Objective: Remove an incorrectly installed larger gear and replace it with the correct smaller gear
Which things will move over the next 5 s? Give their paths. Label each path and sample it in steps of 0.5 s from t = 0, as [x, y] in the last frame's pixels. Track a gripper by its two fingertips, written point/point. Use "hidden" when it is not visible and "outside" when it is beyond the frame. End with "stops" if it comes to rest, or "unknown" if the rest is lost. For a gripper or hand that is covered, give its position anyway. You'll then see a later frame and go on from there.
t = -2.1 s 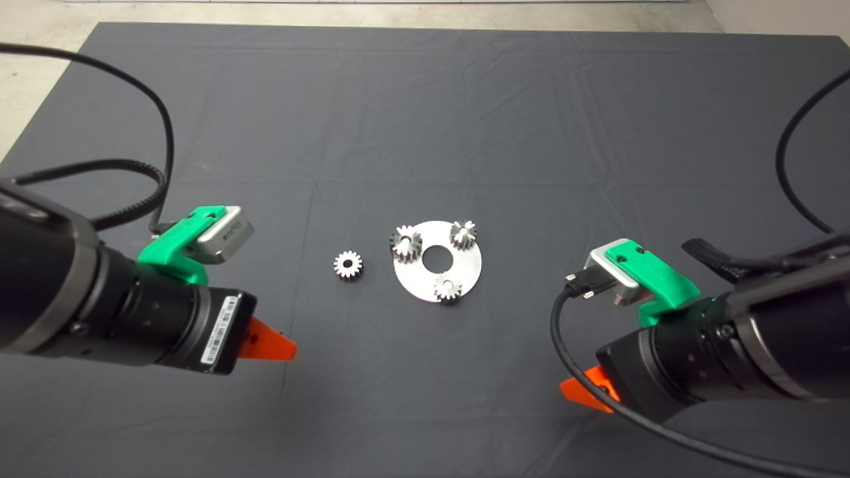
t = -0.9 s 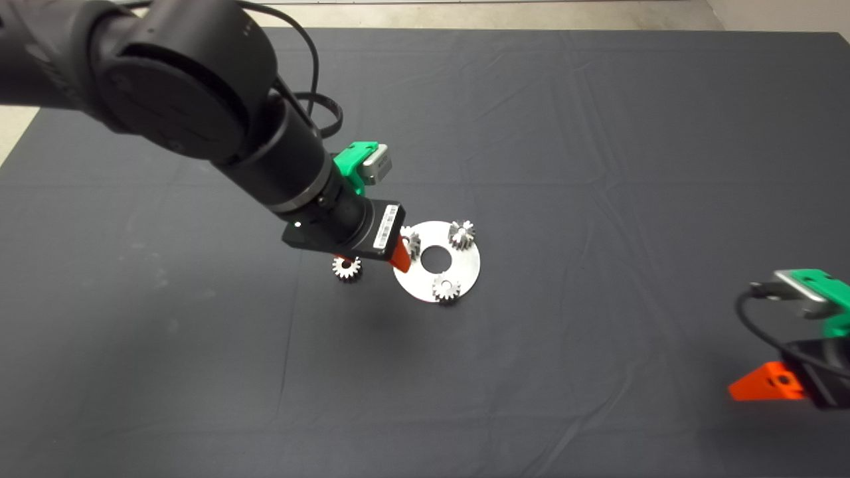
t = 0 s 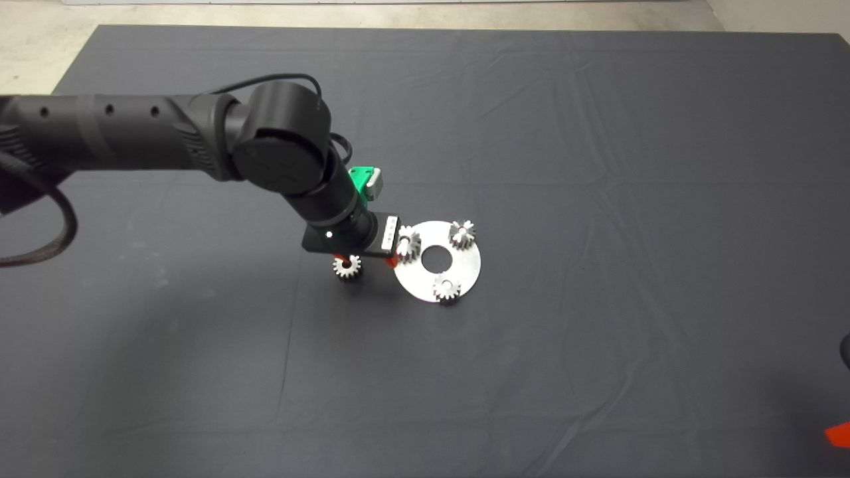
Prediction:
left gripper: [343, 260]/[394, 267] [363, 251]/[412, 258] [383, 242]/[430, 249] [400, 233]/[444, 240] [398, 223]/[439, 231] [382, 219]/[425, 230] [376, 254]/[421, 265] [377, 245]/[423, 254] [382, 236]/[428, 245] stops

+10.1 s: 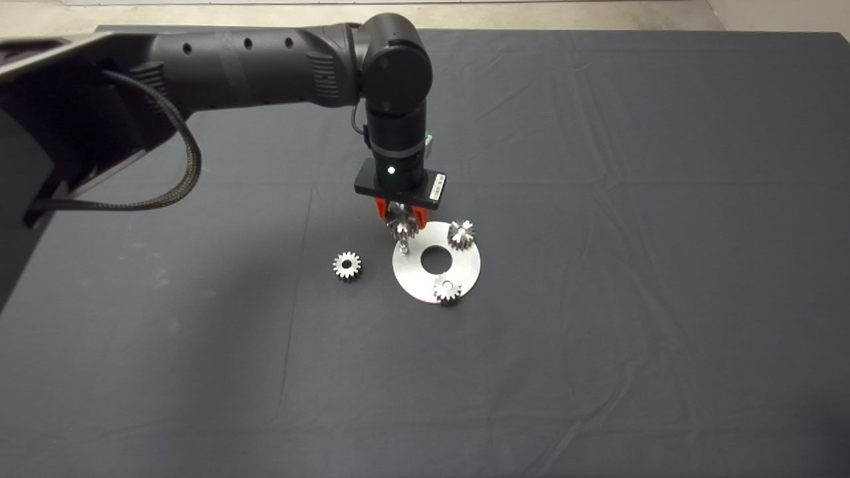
large steel gear: [402, 220] [362, 222] [321, 224] [287, 226] stops
left gripper: [384, 220]/[421, 228] [344, 223]/[381, 230] [304, 225]/[340, 232] [271, 227]/[307, 233] [264, 224]/[303, 232] [275, 224]/[312, 233] [288, 233]/[329, 242] [302, 243]/[347, 252] [311, 255]/[357, 264] [312, 271]/[358, 278] [327, 266]/[372, 272]

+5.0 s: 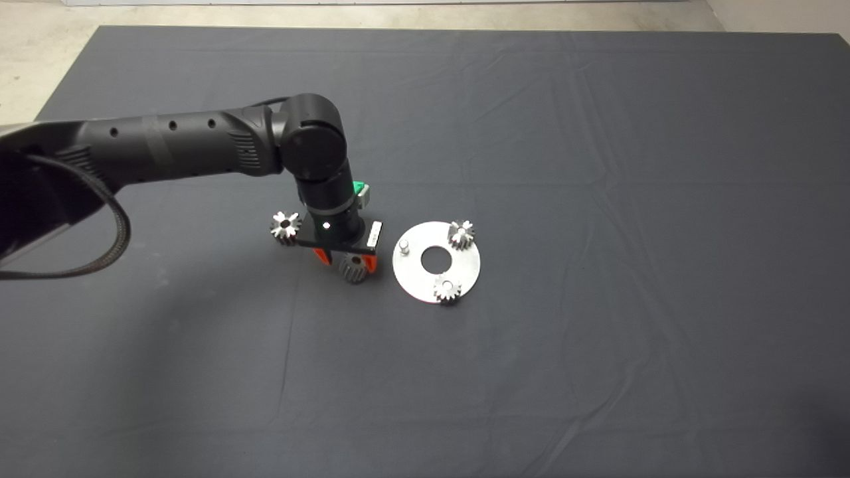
left gripper: [327, 266]/[372, 272] [326, 262]/[370, 268] [328, 260]/[374, 267] [331, 260]/[379, 269] [328, 262]/[375, 272] [325, 269]/[372, 278] [325, 276]/[372, 285] [327, 281]/[373, 291] [329, 287]/[375, 296] [328, 281]/[373, 289] [328, 276]/[372, 284]

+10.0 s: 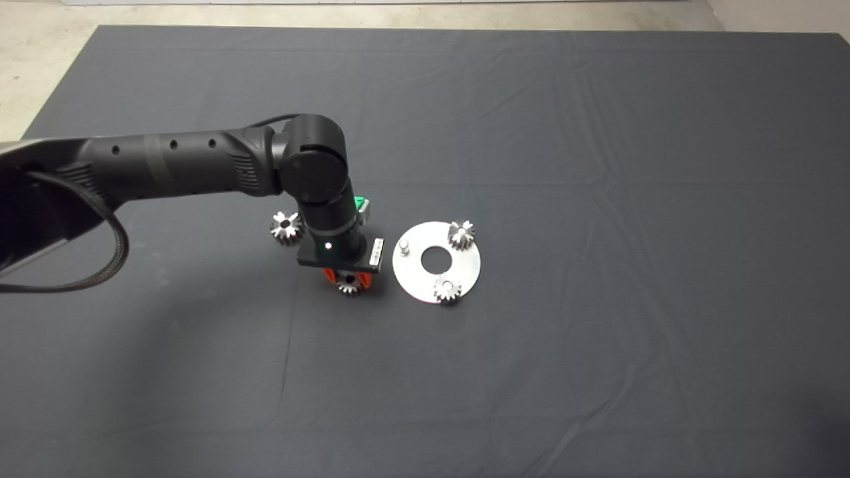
small steel gear: [349, 280] [349, 280] [352, 266] [360, 248] [377, 246] [385, 242] [387, 242] [389, 238] [381, 221] [374, 217] [393, 231]
left gripper: [333, 283]/[365, 288] [335, 283]/[366, 288] [337, 268]/[369, 274] [344, 248]/[377, 254] [361, 245]/[393, 252] [369, 241]/[402, 248] [371, 240]/[404, 247] [372, 237]/[405, 243] [367, 220]/[398, 227] [358, 216]/[390, 224] [377, 228]/[409, 238]
right gripper: outside outside outside outside [845, 444]/[849, 453] [845, 443]/[849, 453] [845, 443]/[849, 453] [844, 442]/[848, 452] [838, 439]/[844, 450] [829, 435]/[835, 446] [829, 434]/[835, 446]

